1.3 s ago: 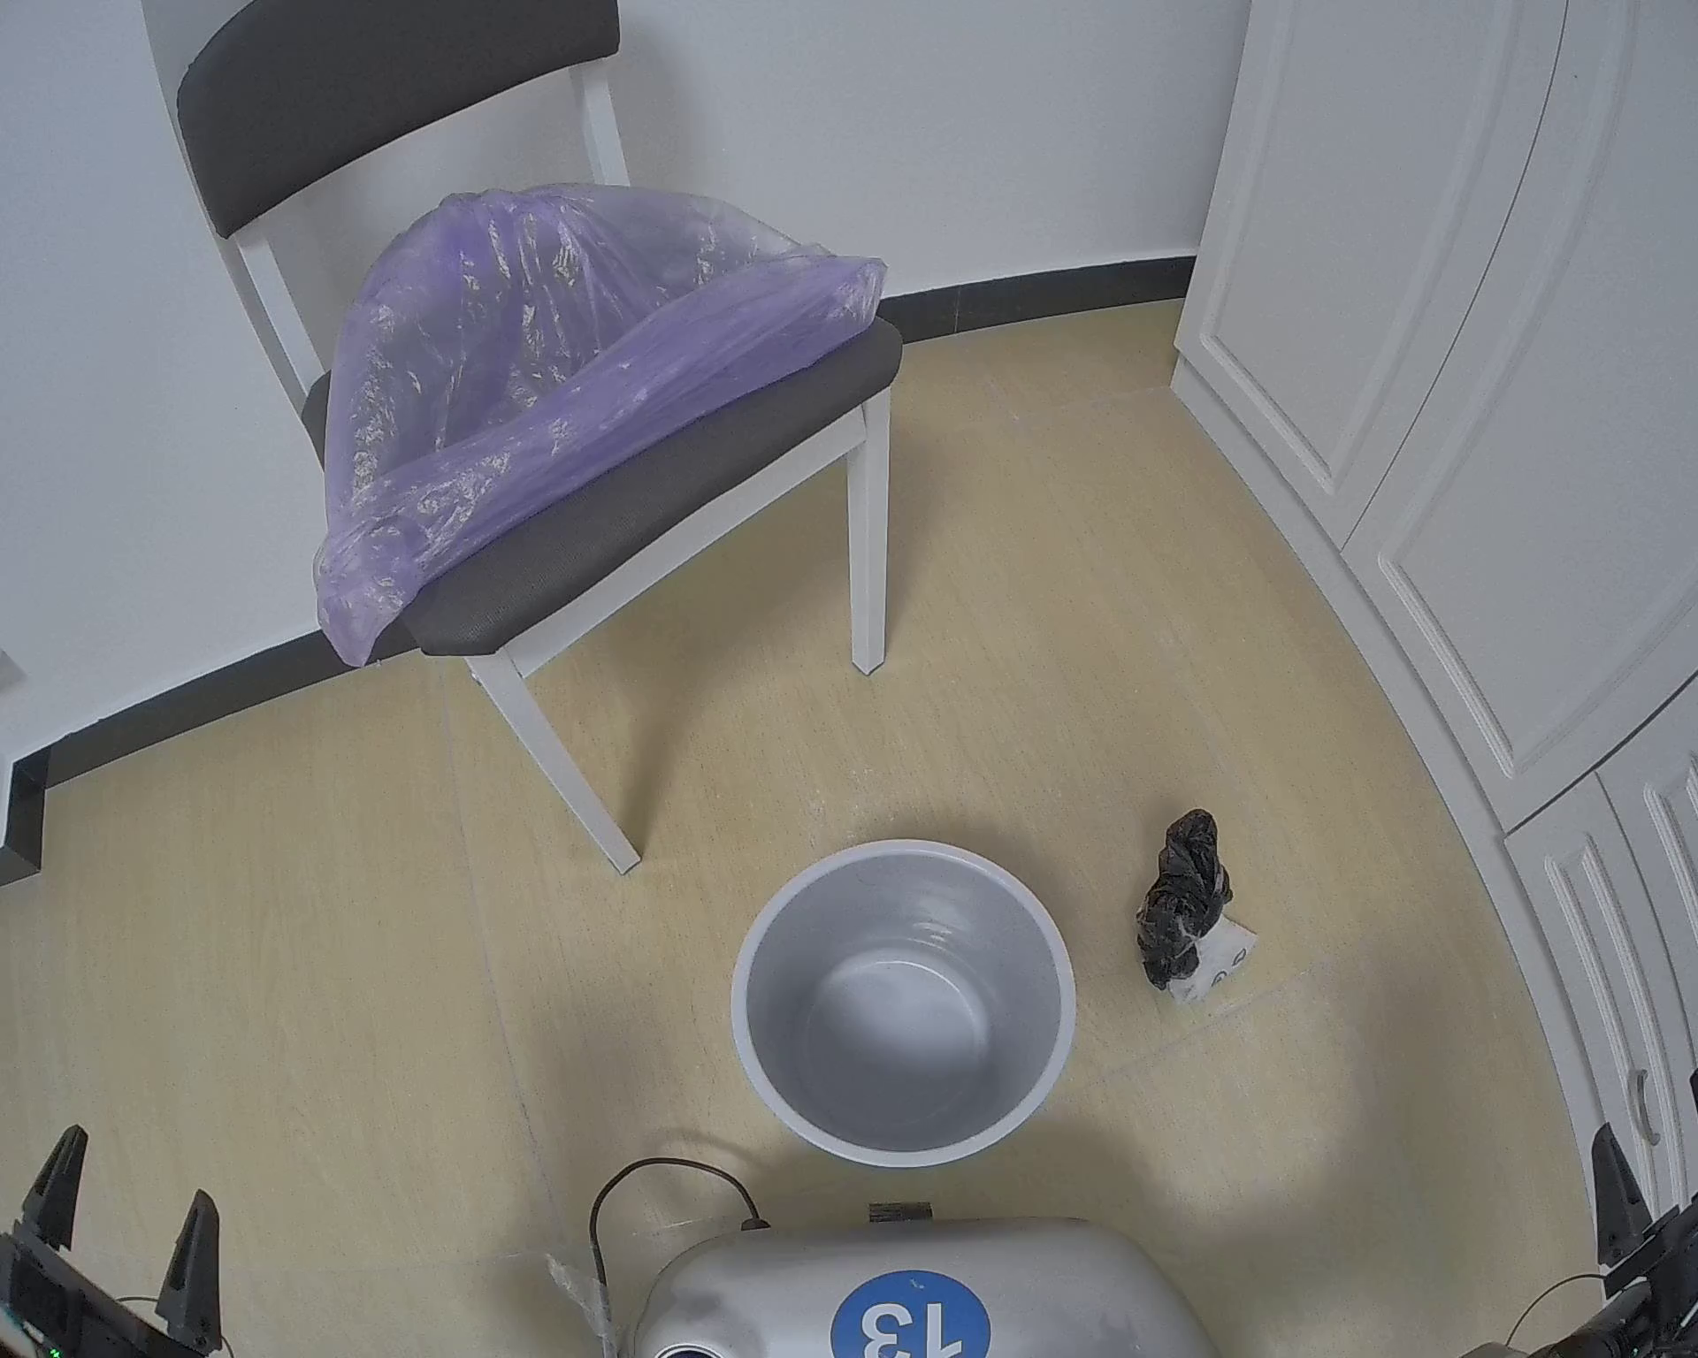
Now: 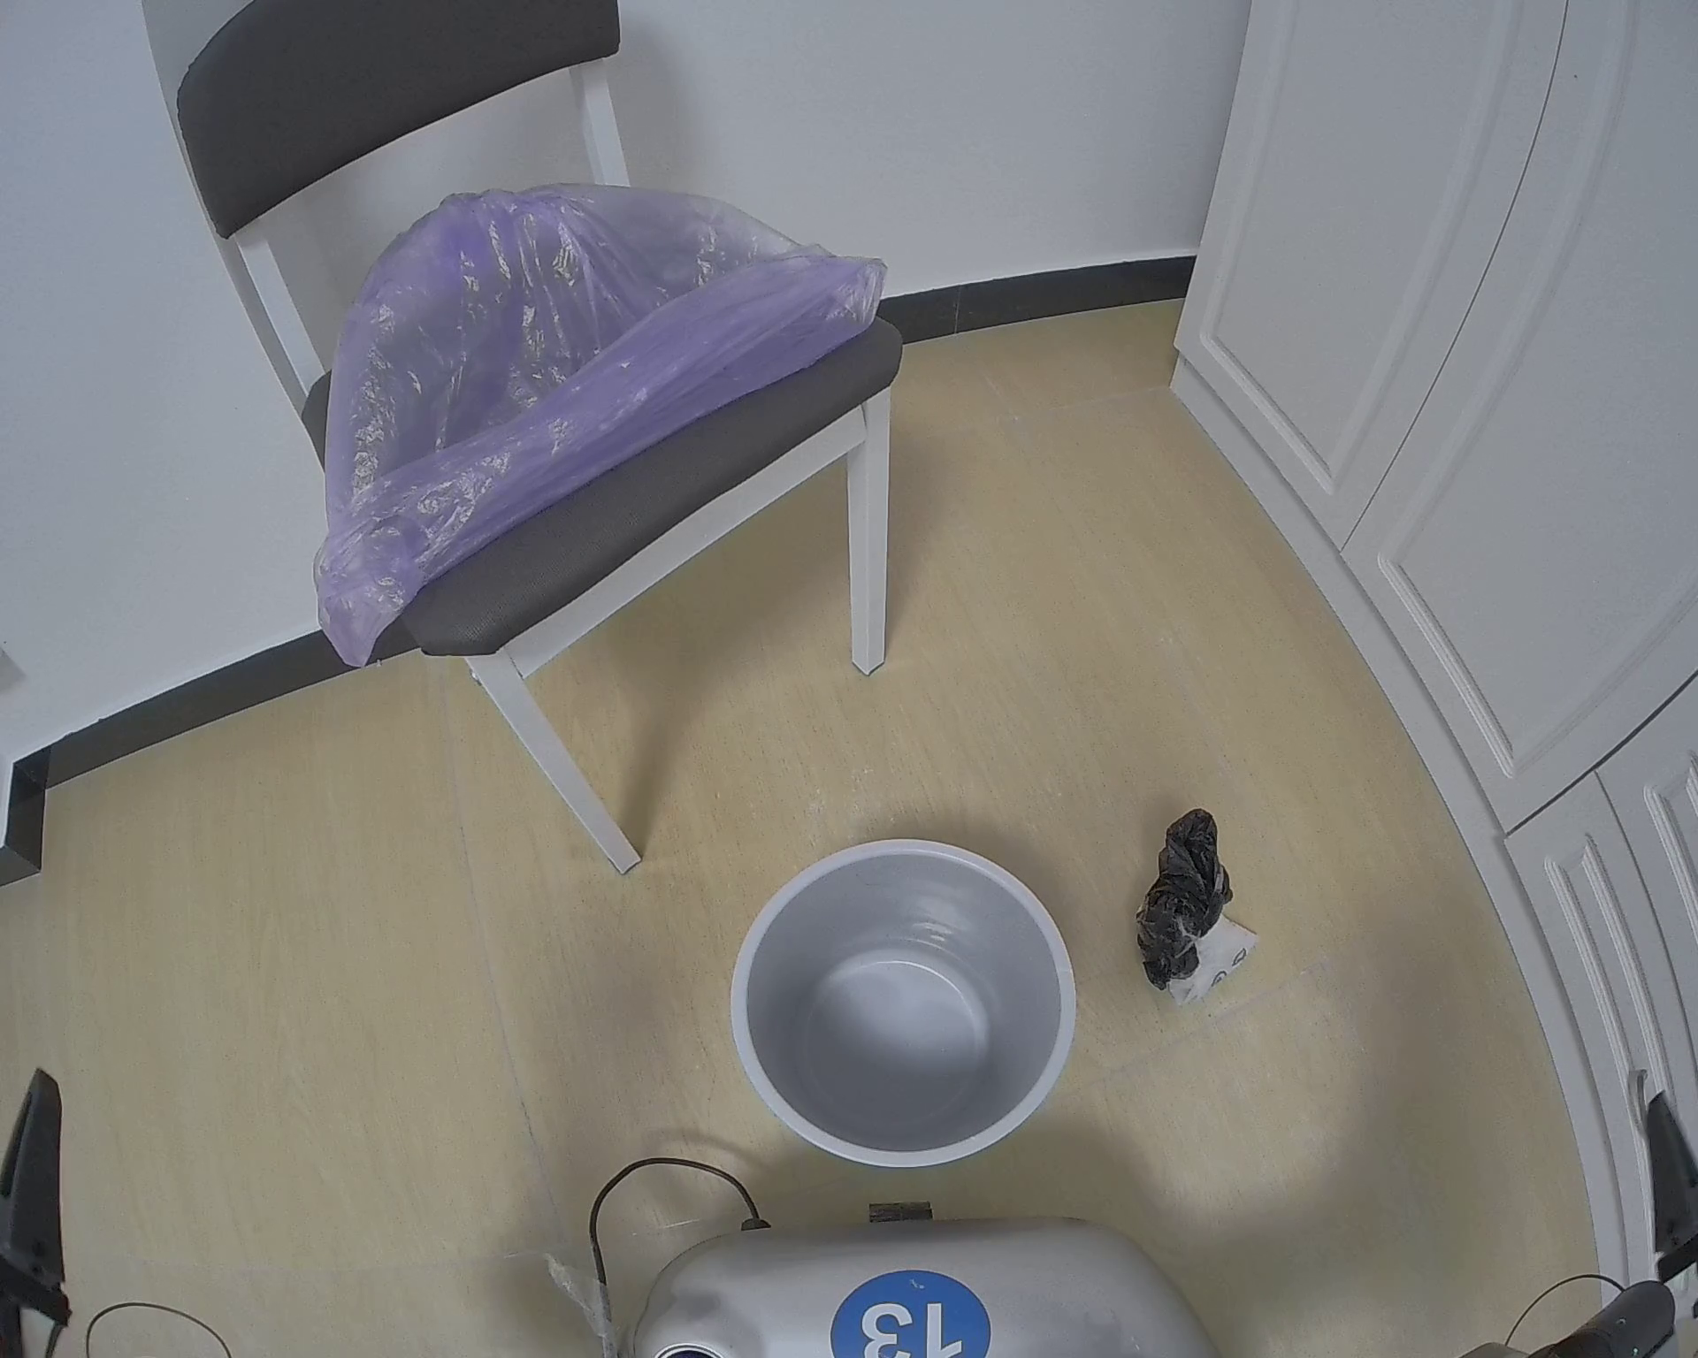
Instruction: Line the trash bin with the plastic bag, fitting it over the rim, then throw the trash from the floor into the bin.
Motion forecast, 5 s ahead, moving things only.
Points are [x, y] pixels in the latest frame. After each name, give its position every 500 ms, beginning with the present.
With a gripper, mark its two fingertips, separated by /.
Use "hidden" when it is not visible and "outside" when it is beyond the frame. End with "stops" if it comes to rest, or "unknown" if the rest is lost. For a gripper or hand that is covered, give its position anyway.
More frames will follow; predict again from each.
purple plastic bag: [552, 379] [552, 379] [552, 379] [552, 379] [552, 379] [553, 370] [565, 344] [586, 325] [582, 328] [609, 373] [661, 434]
robot's left gripper: outside/[63, 1070] [107, 797]/[233, 853] [237, 651]/[363, 709] [230, 608]/[354, 653] [252, 579]/[374, 618] [311, 586]/[317, 587] [352, 483]/[359, 485] [396, 323]/[405, 326] [398, 152]/[406, 156] outside outside
robot's right gripper: [1683, 1075]/outside outside [1626, 665]/[1696, 689] [1613, 671]/[1685, 694] [1611, 674]/[1683, 697] [1617, 665]/[1690, 693] [1537, 651]/[1624, 698] [1414, 711]/[1515, 746] [1318, 641]/[1430, 691] [1222, 629]/[1344, 684] [1146, 714]/[1272, 754]

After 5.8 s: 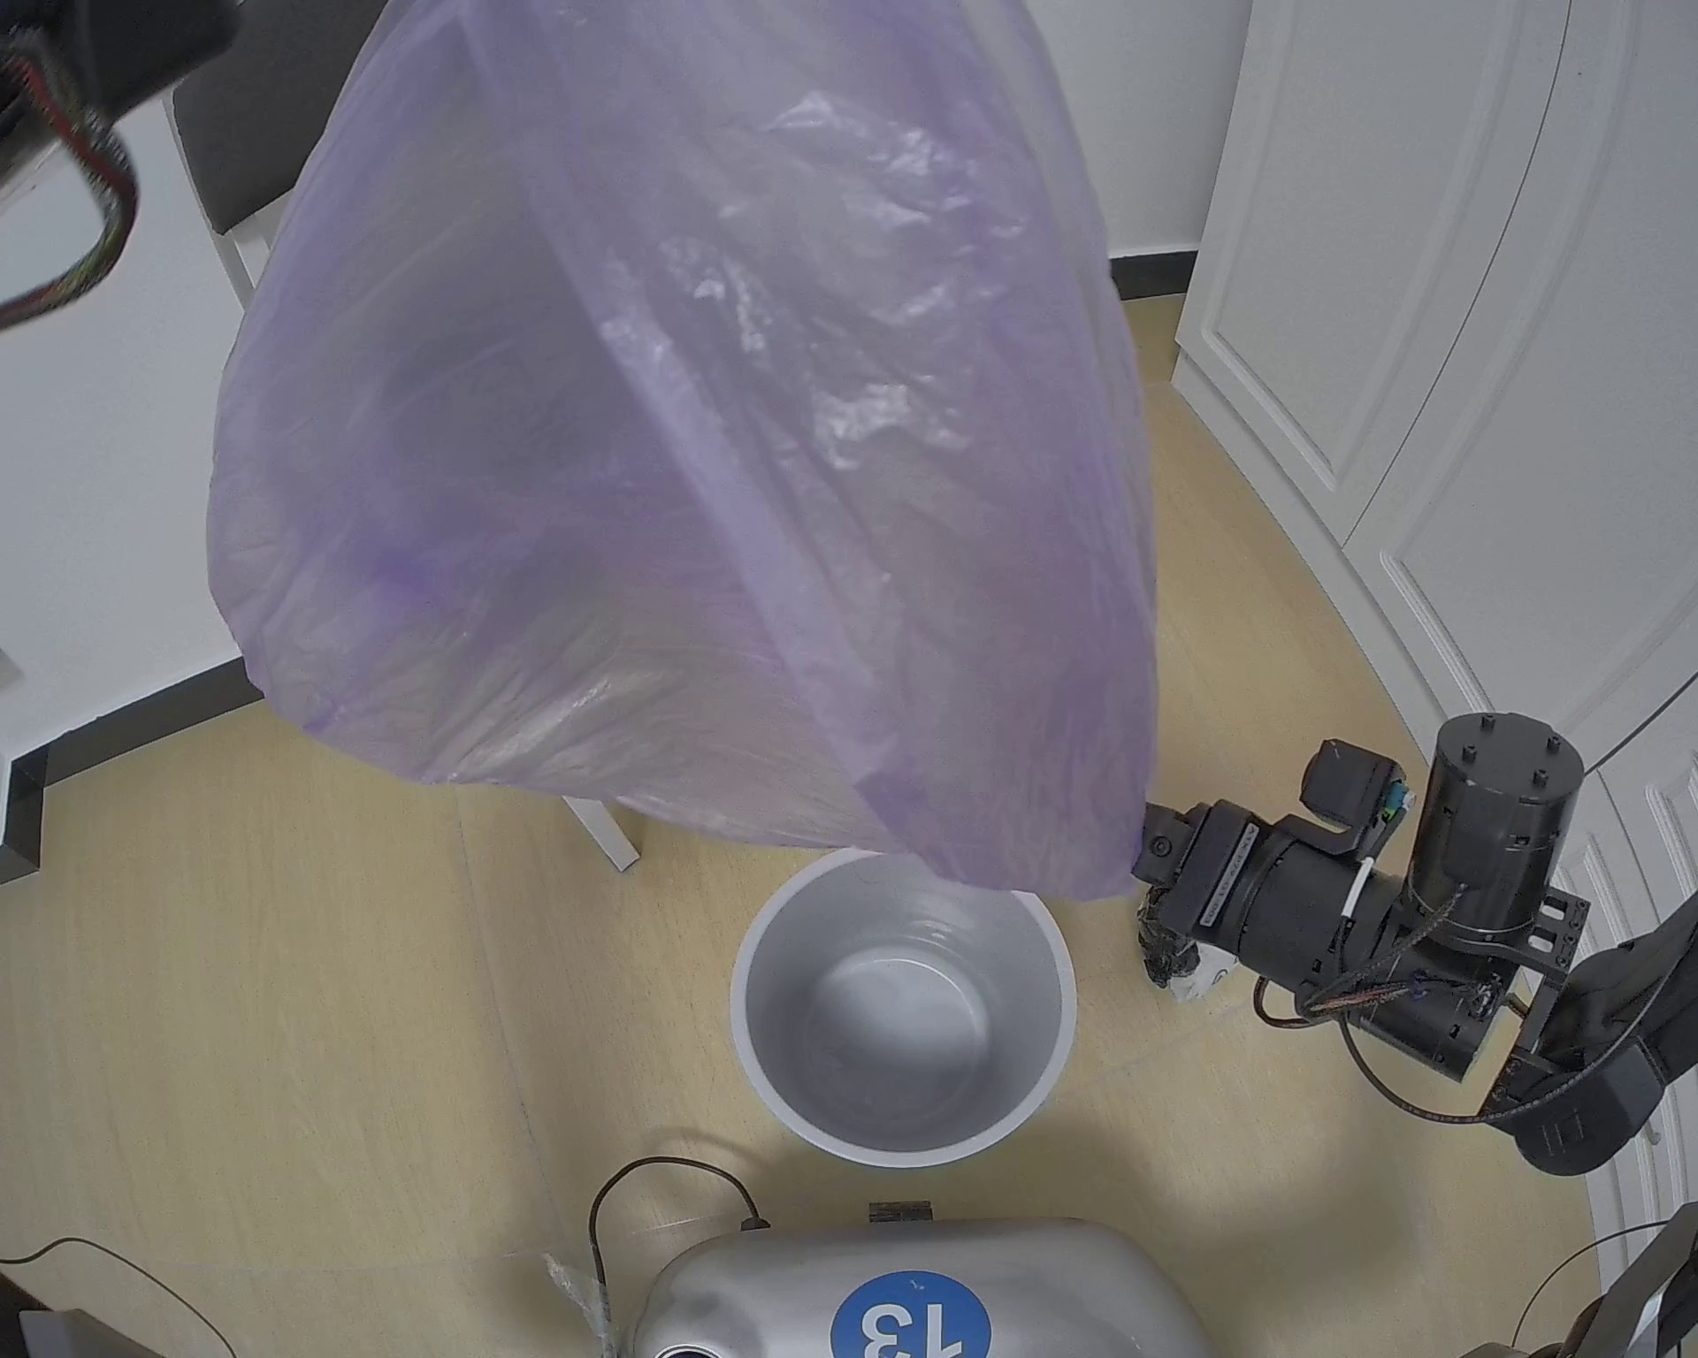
purple plastic bag: [703, 424] [732, 387] [766, 479] [801, 571] [820, 658] [785, 721] [815, 756] [809, 759] [846, 862] [906, 966] [926, 1050]
robot's left gripper: outside outside outside outside [458, 484]/[467, 490] [343, 520]/[351, 525] [376, 598]/[383, 604] [353, 616]/[360, 622] [398, 789]/[406, 796] [450, 978]/[458, 988] [486, 1047]/[493, 1057]
robot's right gripper: [1051, 784]/[1149, 837] [1020, 755]/[1112, 809] [1067, 785]/[1078, 790] [1161, 814]/[1167, 814] [1267, 854]/[1274, 854] [1361, 824]/[1367, 824] [1366, 818]/[1372, 819] [1373, 809]/[1379, 809] [1367, 806]/[1374, 806] [1414, 828]/[1421, 827] [1408, 841]/[1415, 839]

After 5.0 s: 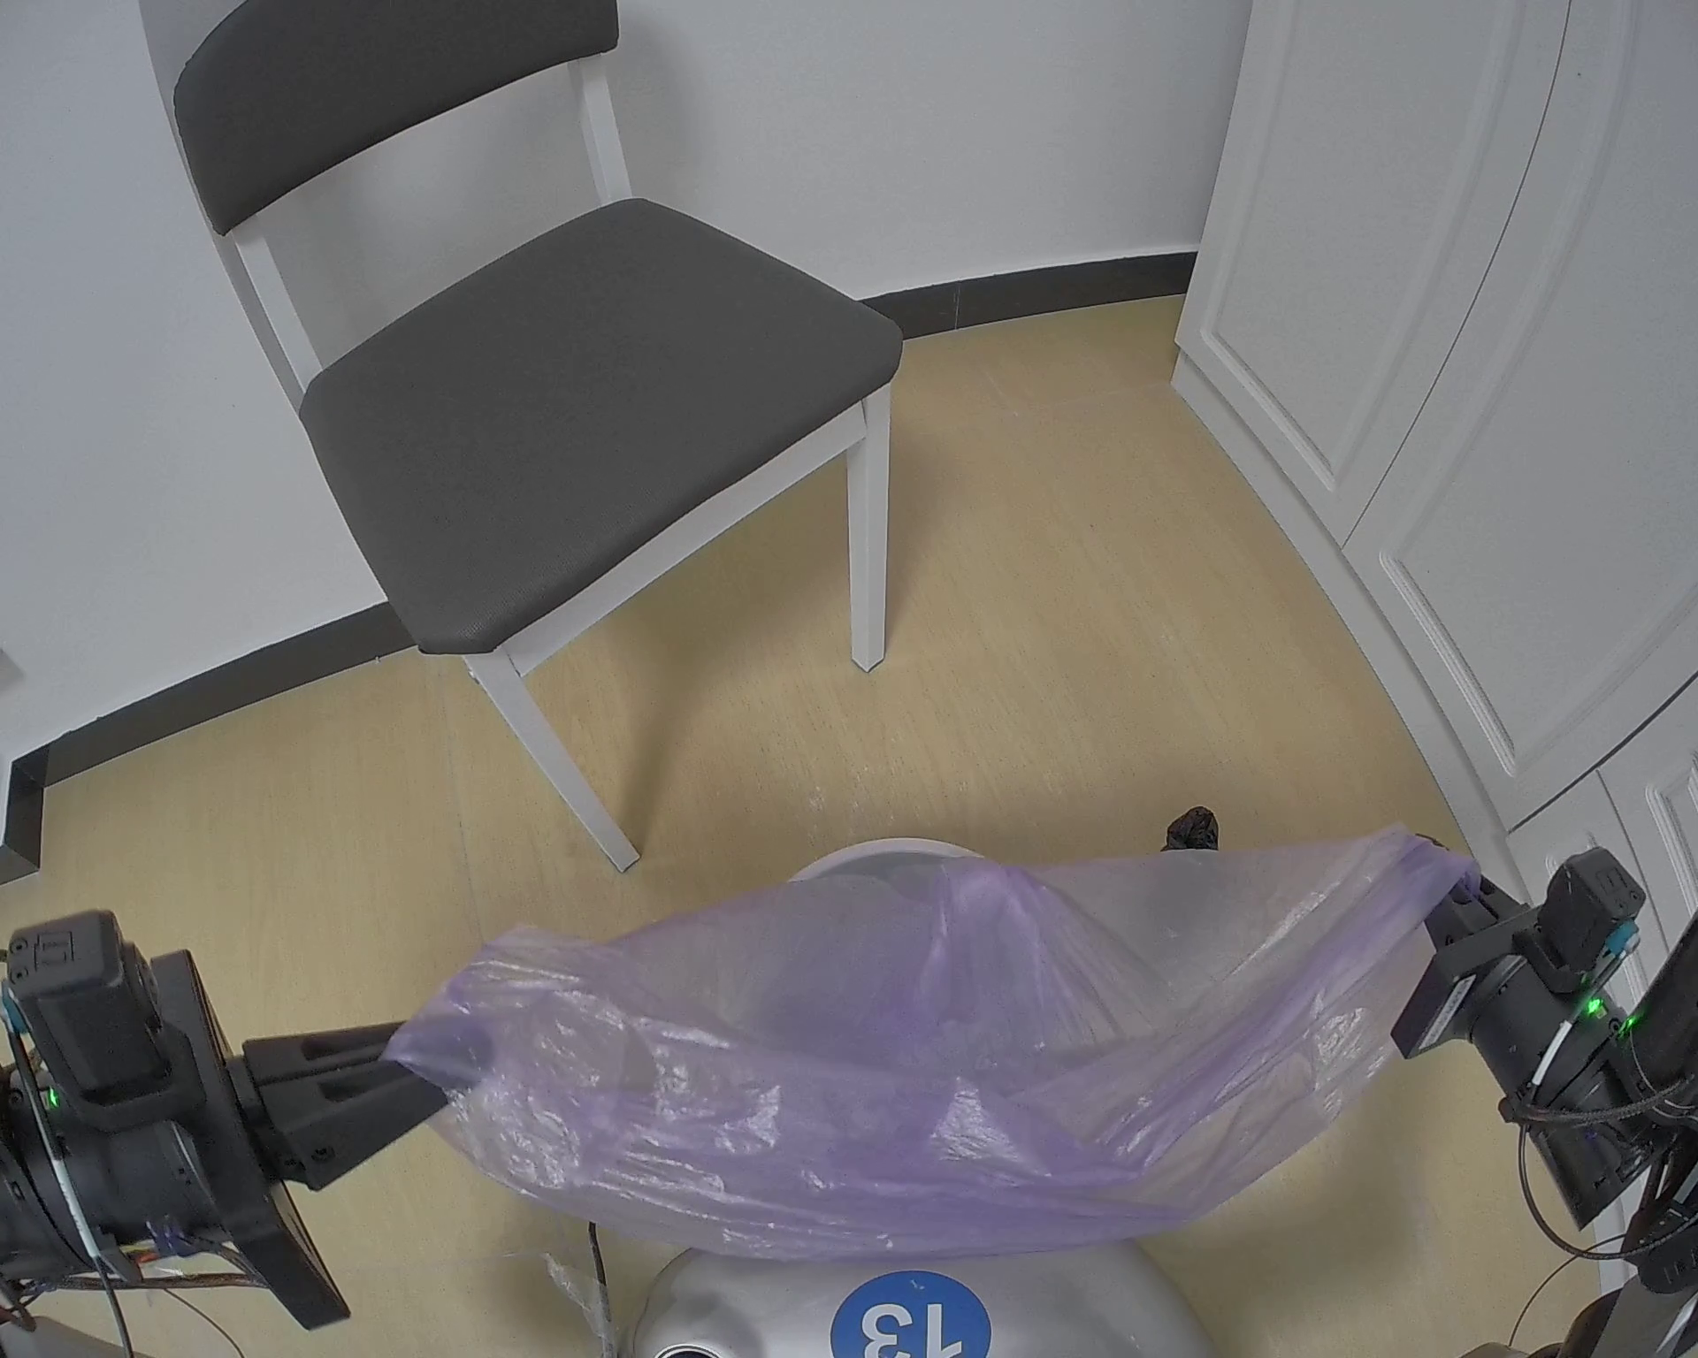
purple plastic bag: [926, 1050] [942, 989] [979, 915] [969, 926] [945, 962] [947, 954] [976, 963] [1003, 970] [988, 975] [952, 971] [949, 978]
robot's left gripper: [486, 1047]/[493, 1057] [578, 953]/[586, 963] [703, 839]/[713, 846] [855, 812]/[865, 817] [876, 823]/[886, 827] [923, 784]/[931, 787] [965, 810]/[974, 813] [1000, 838]/[1008, 840] [798, 850]/[804, 851] [721, 894]/[726, 895] [690, 912]/[696, 913]
robot's right gripper: [1408, 841]/[1415, 839] [1321, 799]/[1329, 796] [1266, 698]/[1274, 695] [1106, 785]/[1114, 781] [1067, 834]/[1074, 830] [1088, 836]/[1095, 834] [1121, 829]/[1127, 826] [1136, 834]/[1142, 831] [1075, 781]/[1082, 778] [1111, 783]/[1117, 780] [1147, 810]/[1153, 807]

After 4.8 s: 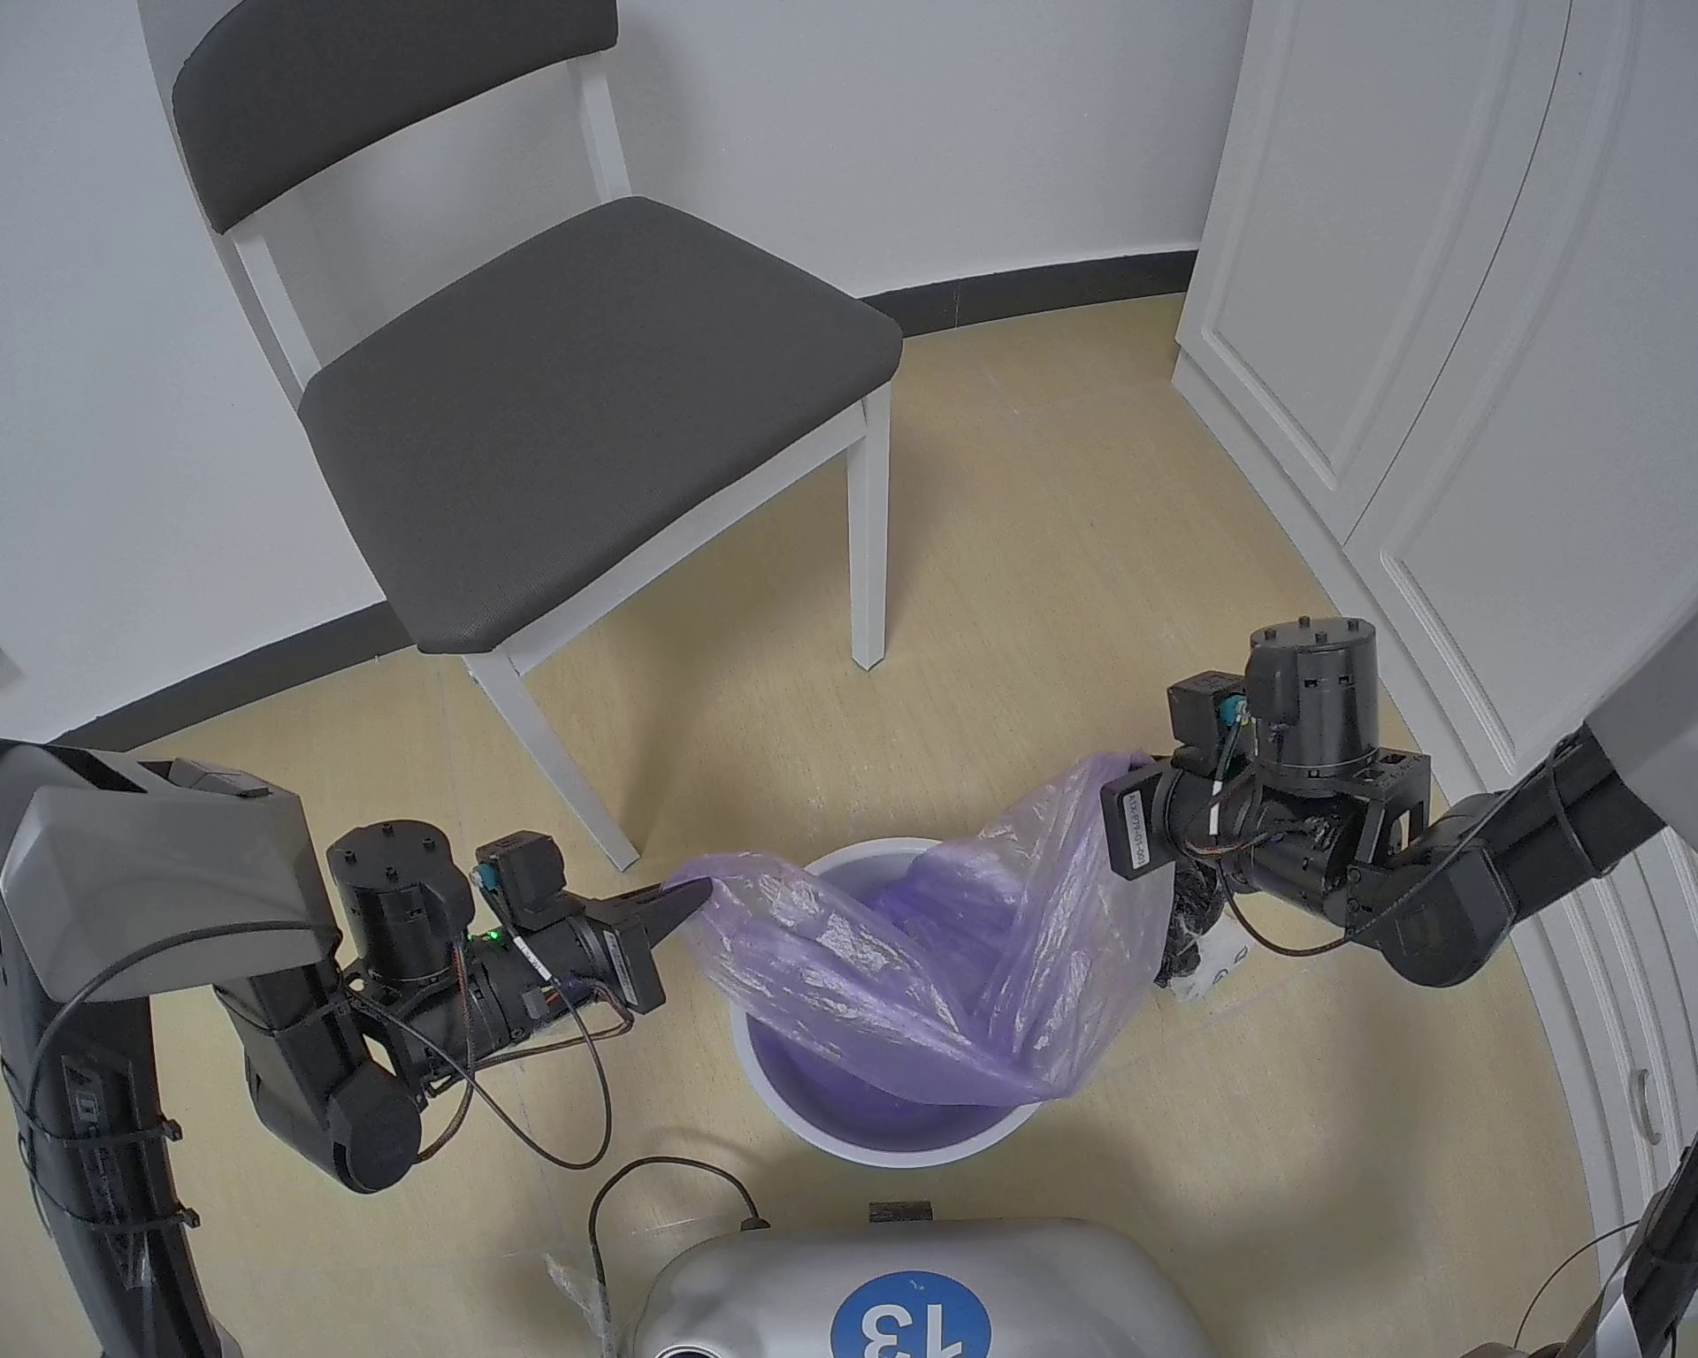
purple plastic bag: [950, 963] [947, 1000] [960, 1026] [961, 1028] [952, 1022] [937, 1029] [922, 1039] [891, 1032] [889, 1049] [898, 1056] [902, 1056]
robot's left gripper: [702, 898]/[707, 900] [668, 961]/[673, 963] [658, 1011]/[663, 1013] [697, 982]/[702, 985] [698, 960]/[703, 962] [689, 1016]/[694, 1019] [696, 933]/[701, 936] [672, 876]/[676, 879] [679, 887]/[683, 890] [658, 943]/[662, 946] [648, 979]/[652, 983]
robot's right gripper: [1112, 778]/[1118, 776] [1201, 864]/[1207, 861] [1254, 927]/[1259, 921] [1208, 926]/[1213, 921] [1199, 939]/[1204, 935] [1190, 986]/[1195, 981] [1171, 982]/[1176, 977] [1139, 1061]/[1143, 1056] [1098, 1107]/[1195, 998] [1079, 1055]/[1181, 927] [982, 897]/[1108, 768]

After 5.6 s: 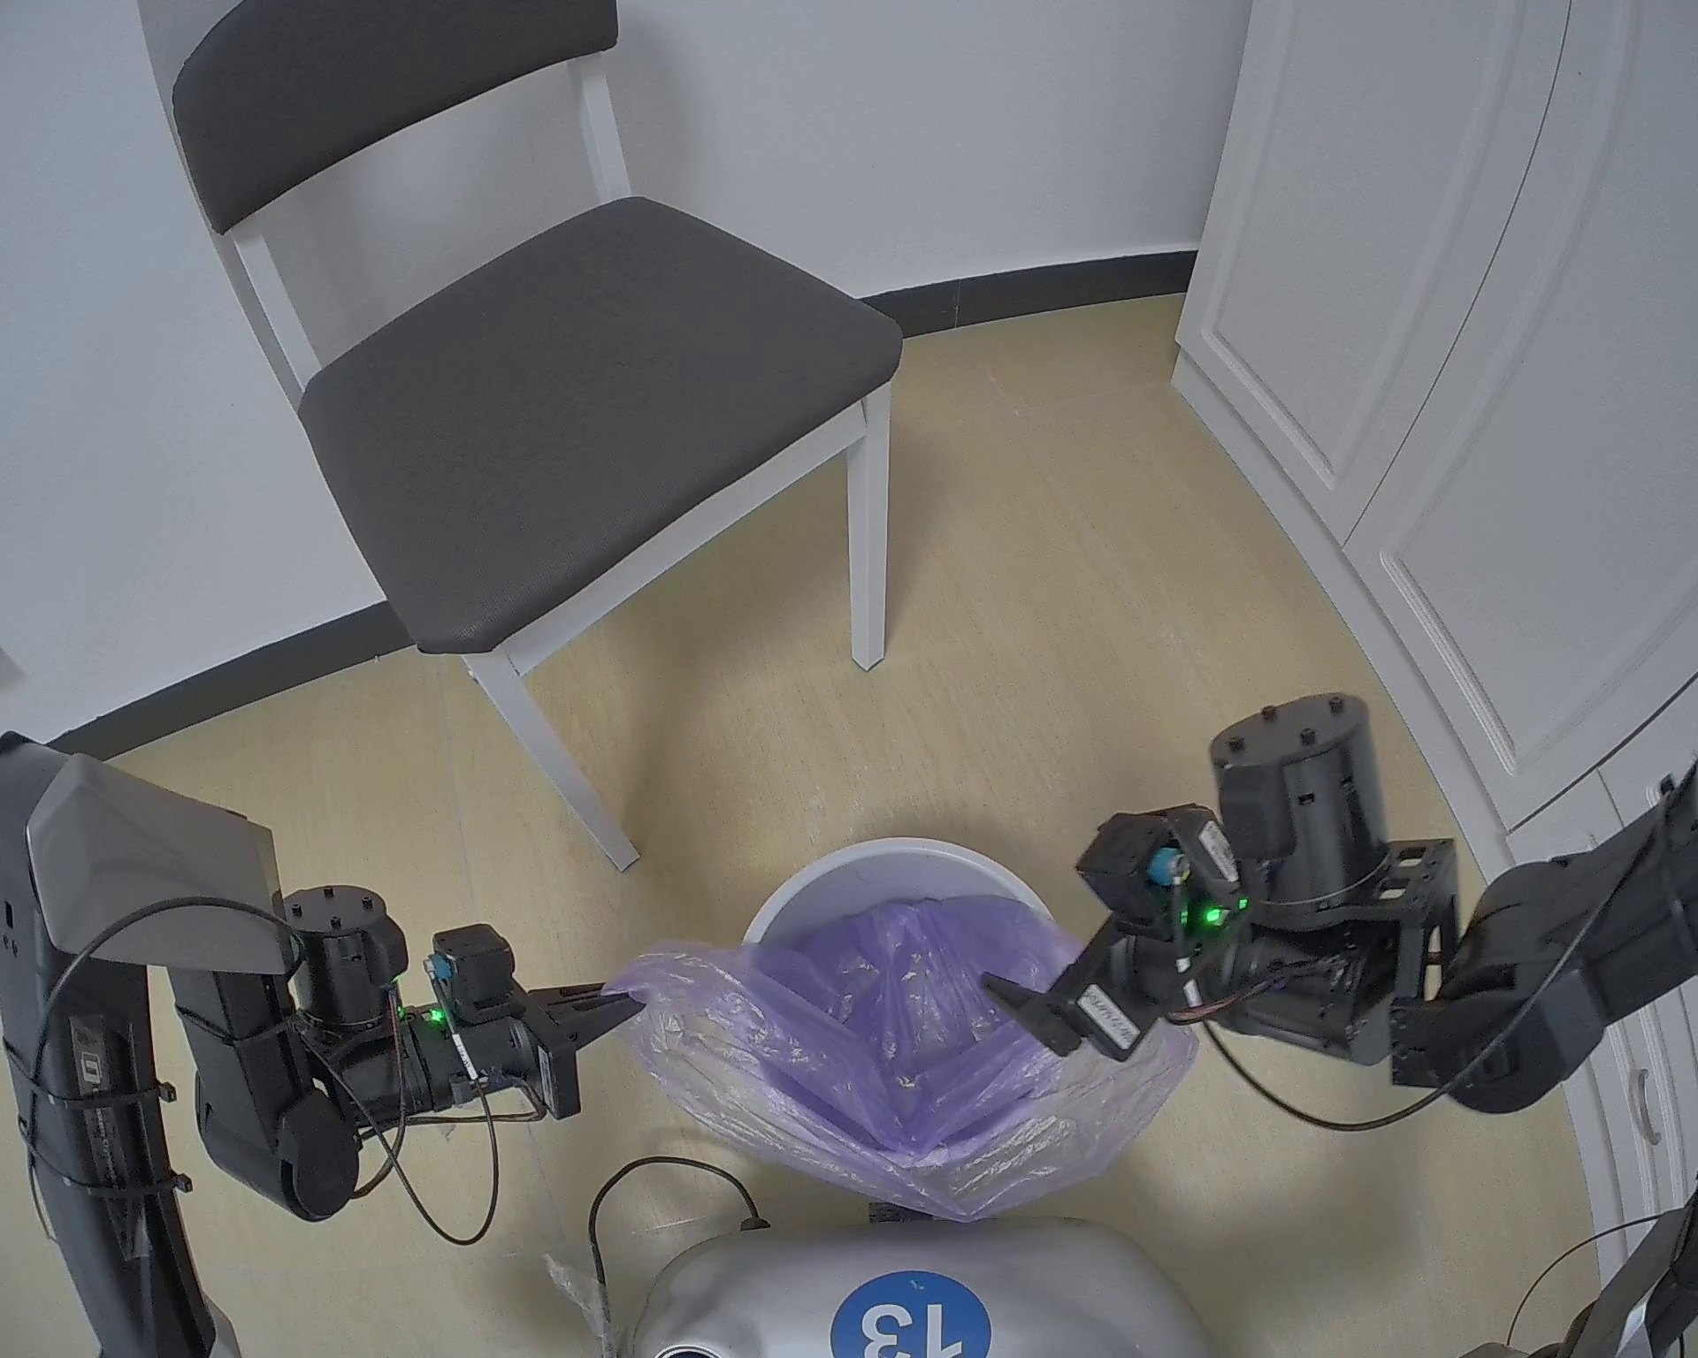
purple plastic bag: [907, 1056] [907, 1056] [909, 1054] [910, 1052] [910, 1051] [910, 1049] [910, 1028] [916, 994] [912, 982] [910, 998] [910, 1020]
robot's left gripper: [643, 1002]/[647, 1006] [590, 971]/[665, 1036] [570, 963]/[649, 1038] [564, 960]/[644, 1037] [565, 963]/[644, 1040] [562, 966]/[642, 1042] [561, 967]/[641, 1044] [570, 977]/[647, 1060] [572, 984]/[647, 1068] [572, 993]/[644, 1084] [574, 996]/[645, 1089]
robot's right gripper: [966, 976]/[1081, 837] [786, 1063]/[888, 936] [795, 1088]/[888, 969] [824, 1021]/[927, 904] [826, 1051]/[922, 938] [846, 1034]/[867, 1007] [894, 915]/[898, 910] [907, 785]/[911, 780] [886, 755]/[921, 721] [852, 848]/[952, 747] [894, 951]/[986, 838]

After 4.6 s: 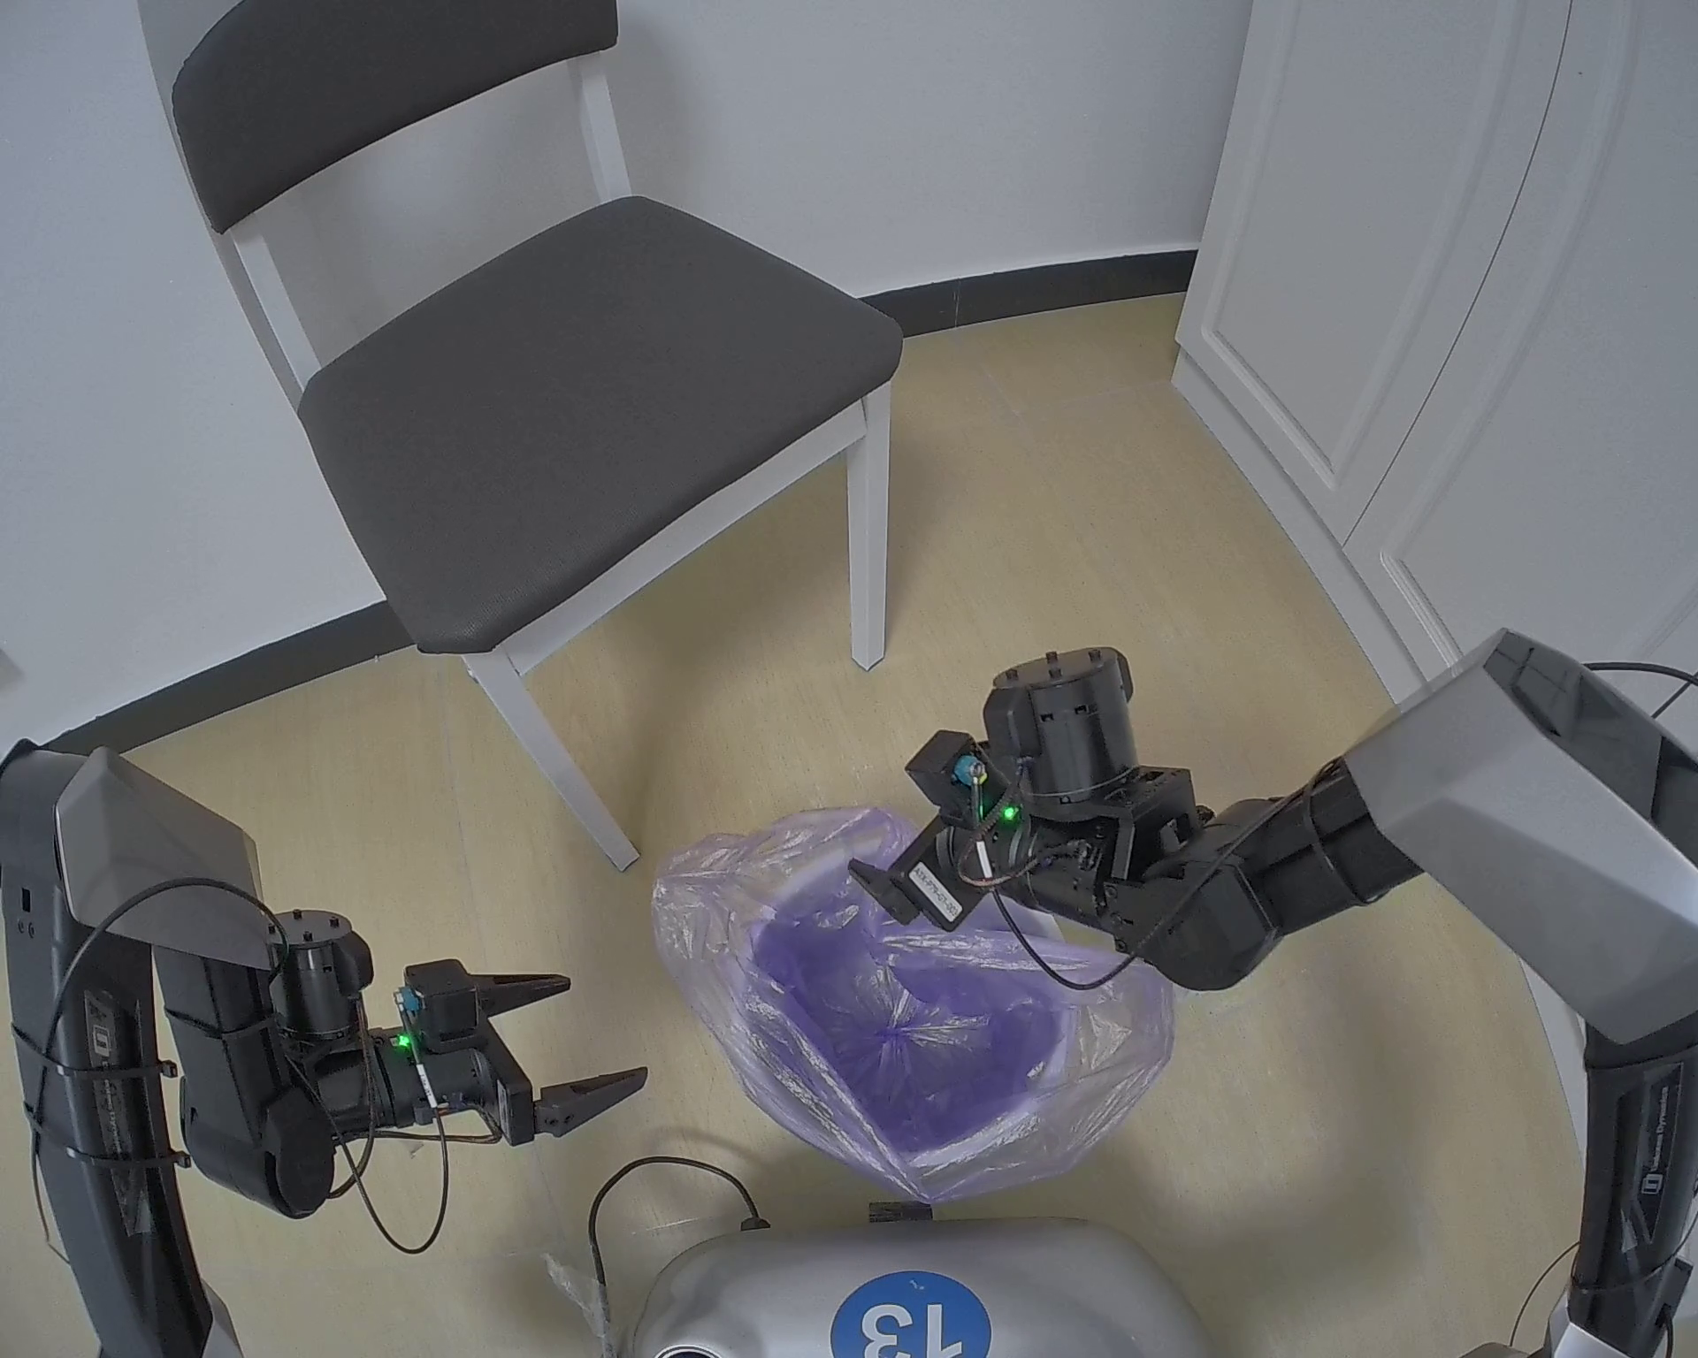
purple plastic bag: [910, 1003] [910, 1024] [910, 1027] [910, 1027] [911, 1015] [908, 986] [897, 958] stops
robot's left gripper: [572, 993]/[643, 1084] [574, 998]/[645, 1090] [576, 1004]/[646, 1098] [576, 1013]/[645, 1109] [562, 1012]/[632, 1106] [525, 954]/[600, 1048] [543, 814]/[632, 872] [573, 791]/[665, 858] [580, 794]/[678, 870] [581, 791]/[690, 872] [642, 823]/[767, 879]
robot's right gripper: [861, 878]/[960, 774] [892, 958]/[984, 843] [947, 1029]/[1026, 900] [952, 1046]/[1022, 917] [990, 962]/[996, 951] [1024, 819]/[1028, 814] [978, 770]/[986, 762] [890, 779]/[983, 686] [936, 784]/[1041, 674] [1063, 651]/[1200, 599] [1018, 835]/[1143, 784]

